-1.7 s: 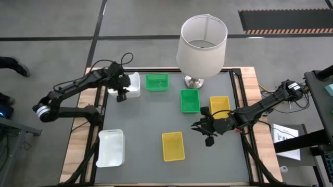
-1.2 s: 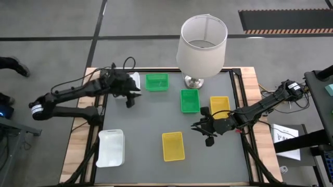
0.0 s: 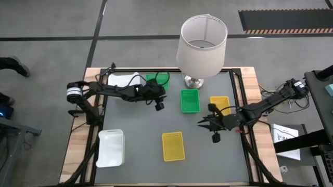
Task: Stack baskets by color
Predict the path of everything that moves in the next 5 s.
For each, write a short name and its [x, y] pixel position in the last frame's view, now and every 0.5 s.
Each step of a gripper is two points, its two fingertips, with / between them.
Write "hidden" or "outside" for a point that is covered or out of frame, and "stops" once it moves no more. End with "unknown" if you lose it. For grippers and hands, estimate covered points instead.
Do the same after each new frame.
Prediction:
green basket: [157, 82] [157, 82] [156, 82] [155, 83] [154, 94] [154, 112] [158, 119] [160, 123] [161, 123] [163, 117] [170, 106]
robot's left gripper: [165, 92]/[166, 95] [165, 88]/[166, 92] [166, 87]/[167, 90] [166, 90]/[166, 90] [164, 101]/[164, 101] [160, 125]/[160, 125] [162, 131]/[162, 131] [163, 134]/[163, 134] [164, 134]/[163, 135] [167, 131]/[164, 137] [161, 123]/[159, 129]
robot's right gripper: [198, 125]/[198, 123] [202, 123]/[202, 121] [203, 122]/[203, 120] [203, 122]/[203, 120] [203, 121]/[203, 119] [190, 126]/[190, 119] [174, 133]/[171, 126] [168, 131]/[164, 124] [168, 130]/[167, 130] [169, 129]/[169, 129] [173, 118]/[173, 118]

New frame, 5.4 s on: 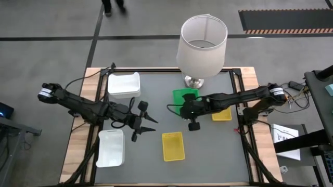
green basket: [183, 102] [185, 102] [188, 101] stops
robot's left gripper: [158, 123]/[156, 129] [158, 123]/[156, 129] [158, 123]/[156, 129] [158, 123]/[156, 129] [157, 123]/[156, 129] [157, 123]/[155, 130] [158, 123]/[156, 129] [161, 124]/[160, 130] [168, 128]/[166, 134] [172, 136]/[171, 142] [173, 140]/[172, 146]
robot's right gripper: [182, 114]/[182, 114] [187, 109]/[187, 109] [188, 108]/[188, 108] [188, 110]/[188, 107] [188, 110]/[189, 106] [183, 124]/[183, 123] [185, 125]/[185, 125] [185, 128]/[185, 128] [180, 130]/[180, 130] [179, 134]/[179, 134] [185, 146]/[185, 146]

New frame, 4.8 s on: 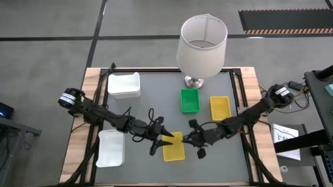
yellow basket: [173, 146] [173, 146] [173, 146] [173, 146] [173, 146] [173, 146] [173, 146] [174, 146] [179, 142] [182, 132] [182, 132]
robot's left gripper: [174, 137]/[173, 144] [172, 143]/[171, 150] [178, 150]/[178, 156] [177, 149]/[177, 155] [177, 147]/[177, 153] [178, 156]/[177, 163] [174, 158]/[174, 164] [173, 161]/[173, 162] [177, 150]/[177, 150] [181, 142]/[182, 142] [182, 142]/[182, 142]
robot's right gripper: [181, 141]/[181, 141] [186, 148]/[186, 148] [189, 155]/[189, 155] [193, 156]/[193, 156] [193, 156]/[193, 156] [193, 156]/[193, 156] [193, 156]/[193, 156] [193, 156]/[193, 156] [187, 153]/[186, 147] [185, 144]/[185, 138] [184, 144]/[184, 139]

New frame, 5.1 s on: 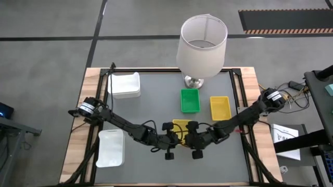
yellow basket: [182, 132] [181, 129] [195, 121] [209, 112] [221, 105] stops
robot's left gripper: [182, 142]/[182, 142] [182, 141]/[182, 146] [175, 144]/[174, 150] [168, 142]/[166, 148] [168, 141]/[166, 147] [168, 140]/[166, 146] [168, 140]/[166, 146] [168, 140]/[166, 146] [169, 137]/[168, 143] stops
robot's right gripper: [184, 144]/[184, 140] [185, 142]/[185, 142] [193, 139]/[193, 139] [212, 125]/[212, 125] [223, 118]/[223, 118] [223, 117]/[223, 117] [223, 118]/[224, 116] [223, 118]/[223, 116] [217, 120]/[217, 120] [217, 118]/[217, 118] [217, 117]/[217, 117]

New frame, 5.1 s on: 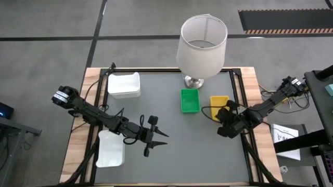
white basket: [111, 148] [111, 148] [111, 148] [111, 148] [111, 148] [111, 148] [111, 148] [117, 146] [128, 144] [139, 141] [141, 141]
robot's left gripper: [168, 137]/[167, 143] [163, 124]/[164, 129] [131, 142]/[132, 144] [117, 162]/[117, 162] [129, 159]/[129, 159] [118, 165]/[118, 165] [124, 167]/[124, 167] [113, 163]/[113, 163] [138, 150]/[138, 150] [143, 140]/[143, 140] [146, 151]/[146, 151]
robot's right gripper: [216, 117]/[216, 117] [197, 133]/[197, 133] [199, 125]/[199, 125] stops

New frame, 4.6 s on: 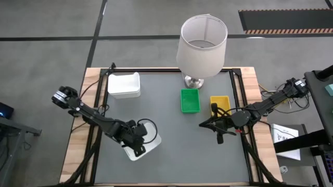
white basket: [141, 141] [141, 142] [142, 142] [142, 142] [135, 120] [126, 93] [122, 80] [127, 89] [137, 107] [139, 121] [139, 125]
robot's left gripper: [144, 140]/[144, 140] [144, 151]/[144, 151] [147, 151]/[149, 154] [149, 150]/[152, 155] [143, 145]/[143, 145] [129, 105]/[129, 105] [123, 91]/[123, 91] [127, 95]/[127, 95] [138, 117]/[138, 117] [137, 137]/[137, 137] [137, 136]/[137, 138]

